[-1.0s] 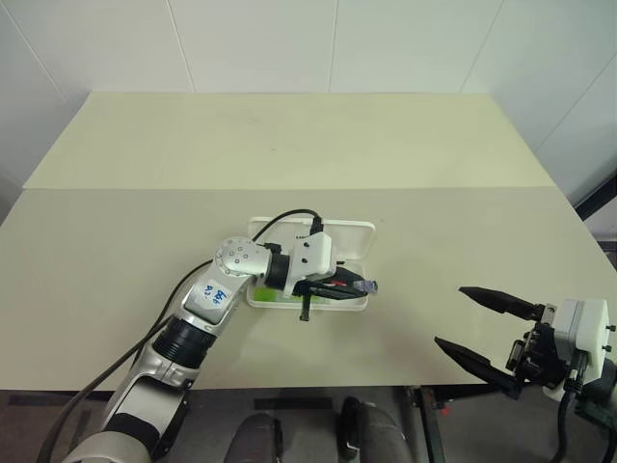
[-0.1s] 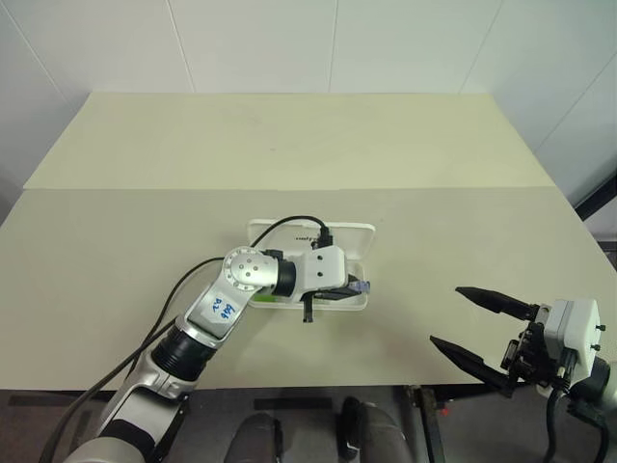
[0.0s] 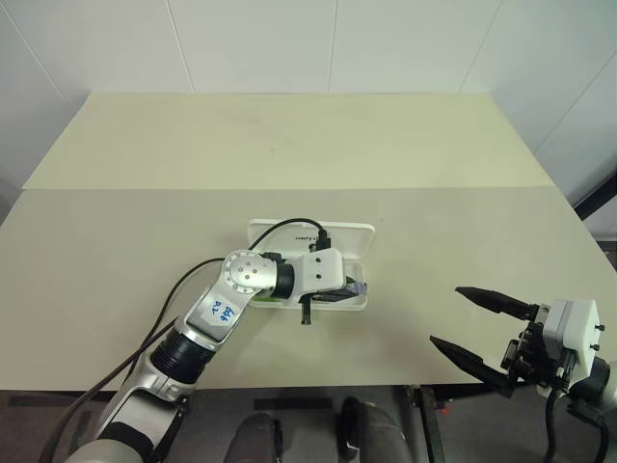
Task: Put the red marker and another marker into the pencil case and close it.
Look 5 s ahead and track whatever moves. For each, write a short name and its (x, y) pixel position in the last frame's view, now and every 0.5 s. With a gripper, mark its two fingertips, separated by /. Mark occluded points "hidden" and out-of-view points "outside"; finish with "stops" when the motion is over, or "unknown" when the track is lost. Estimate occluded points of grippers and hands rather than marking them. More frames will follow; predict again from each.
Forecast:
small translucent blue pencil sharpener: (356, 288) (351, 289) (345, 290) (341, 291) (339, 291) (340, 291) (341, 292) (340, 292) (341, 292) (341, 292) hidden
left gripper: (360, 284)/(358, 294) (363, 280)/(363, 305) (366, 276)/(369, 316) (379, 271)/(382, 326) (334, 207)/(341, 263) (281, 167)/(288, 223) (232, 181)/(238, 204) (237, 188)/(238, 192) (265, 212)/(266, 215) (281, 215)/(281, 219) (286, 239)/(286, 242)
right gripper: (455, 288)/(429, 336) (455, 288)/(429, 335) (455, 288)/(429, 335) (455, 288)/(430, 335) (453, 273)/(429, 321) (448, 254)/(426, 306) (440, 245)/(421, 298) (441, 246)/(422, 298) (456, 262)/(437, 314) (484, 278)/(463, 330) (482, 285)/(461, 337)

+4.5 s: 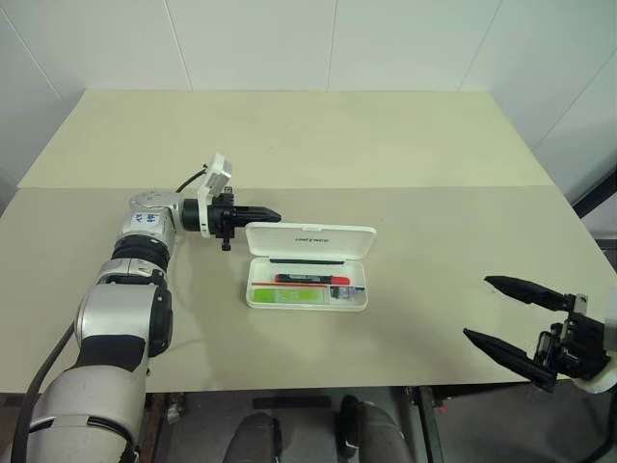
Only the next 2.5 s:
white hinged pencil case: (309, 267) (309, 273) (308, 280) (306, 285) stops
left gripper: (281, 215)/(281, 219) (286, 239)/(286, 242) (291, 262)/(290, 266) (294, 282)/(293, 286) (295, 257)/(295, 263) (296, 231)/(296, 240)
right gripper: (484, 278)/(463, 330) (482, 285)/(461, 337) (481, 292)/(460, 344) (480, 300)/(460, 351) (468, 286)/(450, 337) (456, 273)/(440, 323)

